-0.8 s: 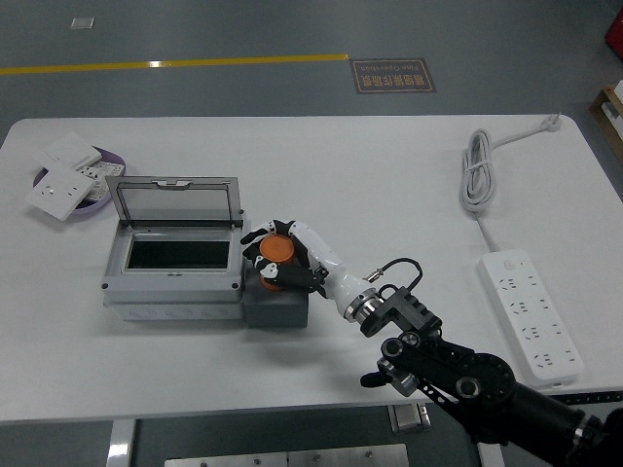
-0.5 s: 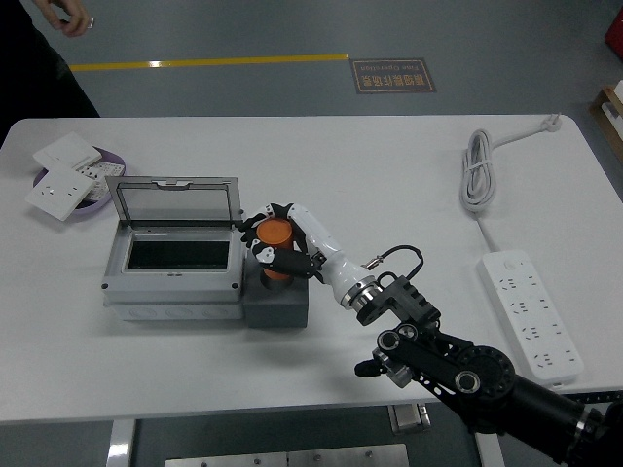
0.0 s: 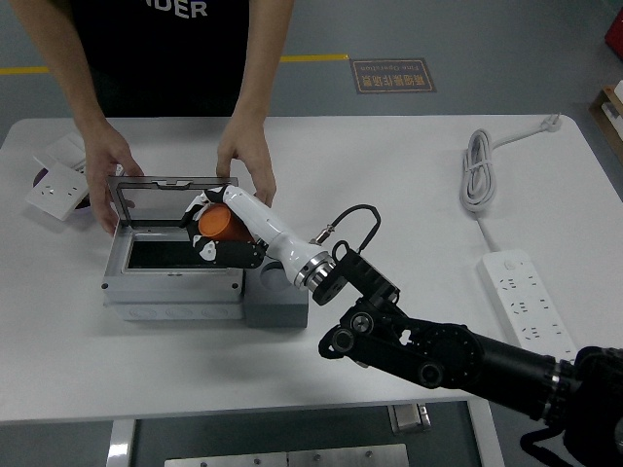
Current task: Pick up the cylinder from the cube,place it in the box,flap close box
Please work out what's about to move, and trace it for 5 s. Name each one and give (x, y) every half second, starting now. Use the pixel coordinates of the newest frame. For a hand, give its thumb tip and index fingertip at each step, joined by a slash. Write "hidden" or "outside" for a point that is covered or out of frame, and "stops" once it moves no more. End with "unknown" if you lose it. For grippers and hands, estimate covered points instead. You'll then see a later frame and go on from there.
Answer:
orange cylinder: (230, 229) (233, 231) (236, 231) (236, 230) (233, 228) (231, 231) (230, 233) (229, 239) (229, 244) (229, 253) (199, 252)
white and black robot hand: (193, 236)/(182, 223) (196, 236)/(186, 229) (199, 236)/(190, 230) (199, 235)/(190, 230) (196, 234)/(186, 229) (193, 236)/(184, 231) (192, 240)/(184, 236) (191, 248)/(183, 241) (189, 255)/(177, 241) (187, 271)/(169, 235) (175, 275)/(160, 232)
human hand on the left: (142, 178)/(113, 232) (154, 178)/(116, 229) (154, 177)/(118, 232) (156, 177)/(119, 233) stops
human hand on the right: (222, 180)/(262, 209) (221, 181)/(253, 208) (221, 180)/(253, 207) (222, 180)/(253, 206) (223, 180)/(254, 205) (224, 180)/(254, 206) (225, 180)/(253, 207) (225, 180)/(252, 208) stops

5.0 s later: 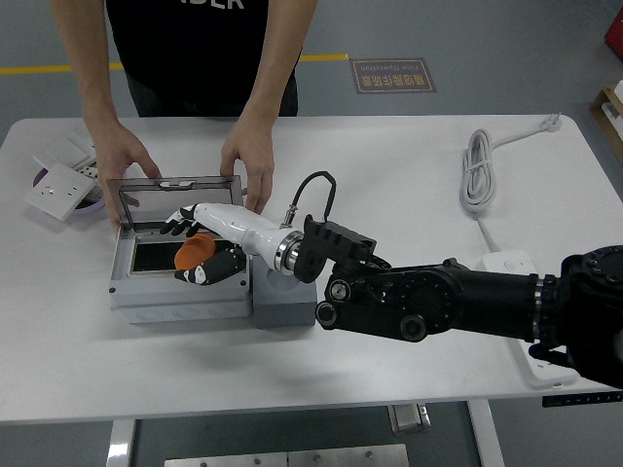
orange cylinder: (199, 252) (195, 262) (174, 273) hidden hidden hidden hidden hidden hidden hidden hidden
white and black robot hand: (175, 275)/(160, 232) (138, 257)/(125, 203) (137, 213)/(128, 161) (177, 195)/(175, 149) (161, 236)/(155, 186) (142, 287)/(130, 232) (138, 274)/(128, 220) (149, 239)/(144, 188) (201, 186)/(201, 143) (278, 166)/(283, 129) (304, 181)/(309, 153)
human hand on the left: (160, 178)/(119, 233) (155, 179)/(117, 237) (155, 180)/(117, 238) (156, 182)/(118, 231) (156, 186)/(117, 229) (152, 190)/(114, 233) (114, 143)/(102, 171) (77, 94)/(91, 107) outside outside outside
human hand on the right: (225, 180)/(249, 211) (228, 225)/(236, 270) (258, 202)/(272, 237) (230, 184)/(255, 225) (224, 181)/(253, 212) (218, 187)/(247, 223) outside outside outside outside outside

